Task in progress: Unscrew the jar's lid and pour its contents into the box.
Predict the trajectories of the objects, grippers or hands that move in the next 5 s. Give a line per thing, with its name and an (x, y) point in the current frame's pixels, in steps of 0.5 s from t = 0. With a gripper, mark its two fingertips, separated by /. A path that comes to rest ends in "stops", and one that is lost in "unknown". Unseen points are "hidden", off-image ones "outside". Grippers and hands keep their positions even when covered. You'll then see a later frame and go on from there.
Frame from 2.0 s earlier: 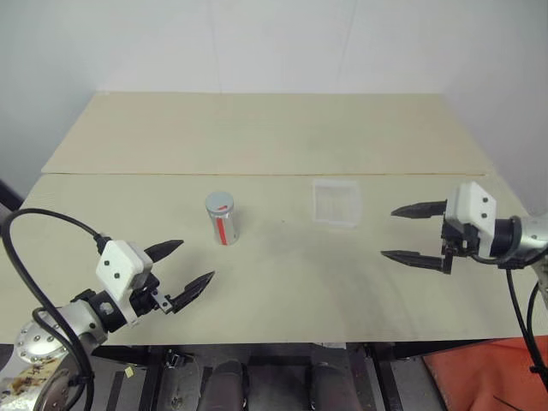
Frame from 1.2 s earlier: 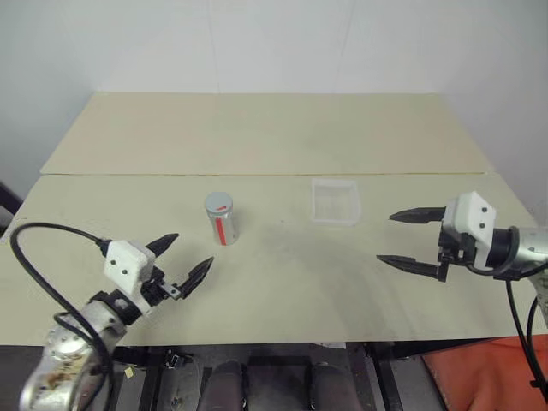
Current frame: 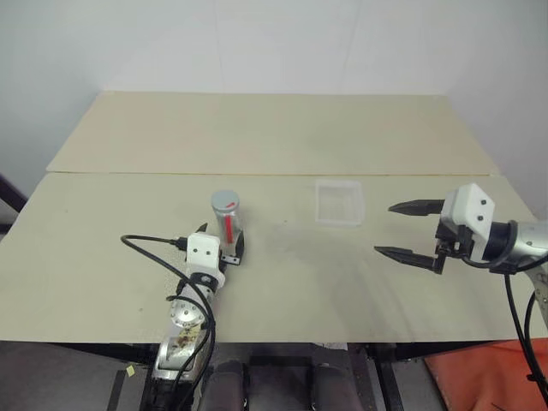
silver jar with red stripe: (228, 220) (228, 219) (229, 218) (237, 204) (265, 207) (274, 209) (276, 211) (280, 215) (288, 224) stops
grey lid with red arrow: (225, 201) (224, 200) (225, 198) (234, 182) (264, 185) (275, 188) (277, 190) (281, 196) (291, 206) stops
left gripper: (207, 223)/(242, 229) (212, 217)/(247, 223) (217, 215)/(243, 219) (227, 204)/(257, 213) (255, 205)/(282, 221) (264, 207)/(290, 225) (266, 208)/(292, 226) (270, 212)/(296, 231) (278, 219)/(303, 243) stops
right gripper: (388, 209)/(373, 247) (390, 206)/(374, 244) (394, 206)/(378, 245) (362, 181)/(340, 219) (301, 168)/(273, 200) (280, 171)/(253, 198) (277, 173)/(254, 195) (276, 179)/(260, 202) (278, 190)/(273, 219) (268, 195)/(277, 226) (286, 176)/(295, 218)

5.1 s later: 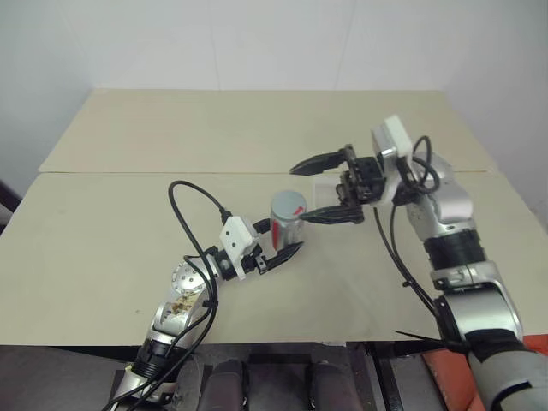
right gripper: (289, 172)/(298, 217) (298, 166)/(282, 210) (284, 172)/(253, 205) (288, 177)/(257, 205) (283, 183)/(260, 207) (281, 193)/(267, 221) (275, 201)/(279, 234) (271, 200)/(282, 235) (269, 191)/(275, 230) (267, 182)/(268, 226) (282, 184)/(280, 226)

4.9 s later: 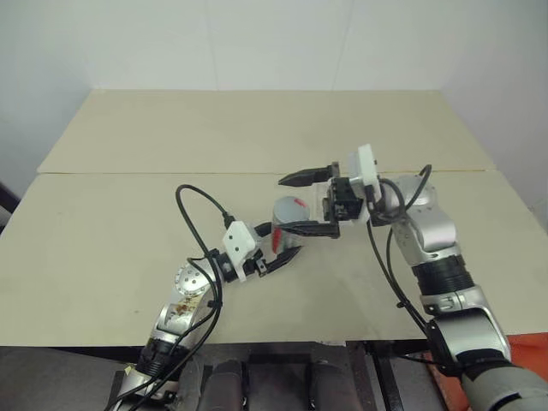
grey lid with red arrow: (291, 211) (289, 212) (289, 213) (290, 213) (290, 212) (290, 212) (290, 212) (291, 212) (291, 211) (295, 209) (304, 199)
right gripper: (278, 183)/(276, 226) (296, 185)/(295, 228) (301, 188)/(306, 235) (273, 185)/(270, 229) (283, 185)/(278, 227) (294, 188)/(289, 229) (294, 189)/(290, 231) (286, 190)/(279, 228) (284, 196)/(279, 226) (284, 193)/(285, 225) (293, 184)/(293, 215)

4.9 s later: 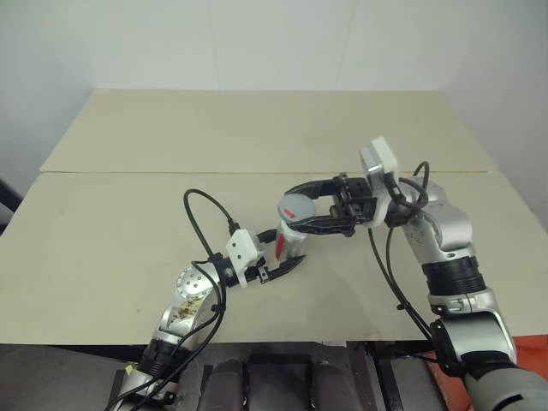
silver jar with red stripe: (292, 236) (290, 235) (281, 223) (282, 199) (283, 176) (304, 159) (327, 160) (327, 159) (311, 157) (279, 172) (270, 188)
grey lid with red arrow: (297, 208) (334, 163) (397, 232) (396, 240) (394, 248) (394, 248) (394, 248) (394, 248) (394, 248) hidden (394, 248)
left gripper: (283, 229)/(306, 254) (282, 227)/(304, 252) (271, 218)/(295, 241) (270, 197)/(291, 217) (269, 176)/(287, 194) (289, 153)/(297, 148) (319, 141)/(332, 140) (319, 140)/(332, 138) (297, 150)/(306, 141) (270, 174)/(289, 177) (261, 191)/(284, 196)
right gripper: (284, 193)/(287, 225) (330, 148)/(319, 172) (400, 224)/(379, 232) (401, 211)/(376, 226) (402, 198)/(372, 220) (414, 202)/(380, 222) (421, 213)/(383, 232) (419, 214)/(380, 231) (411, 212)/(373, 228) (392, 209)/(359, 227) (387, 206)/(355, 226)

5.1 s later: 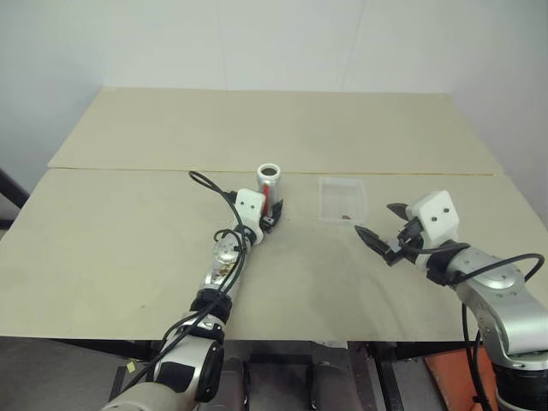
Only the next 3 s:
left gripper: (260, 194)/(283, 199) (257, 196)/(286, 202) (227, 215)/(254, 234) (196, 233)/(221, 266) (196, 242)/(219, 277) (193, 249)/(212, 285) (184, 254)/(203, 289)
right gripper: (386, 205)/(355, 225) (388, 204)/(355, 224) (400, 210)/(374, 239) (413, 217)/(393, 254) (410, 233)/(394, 270) (377, 243)/(361, 279) (343, 250)/(328, 285)

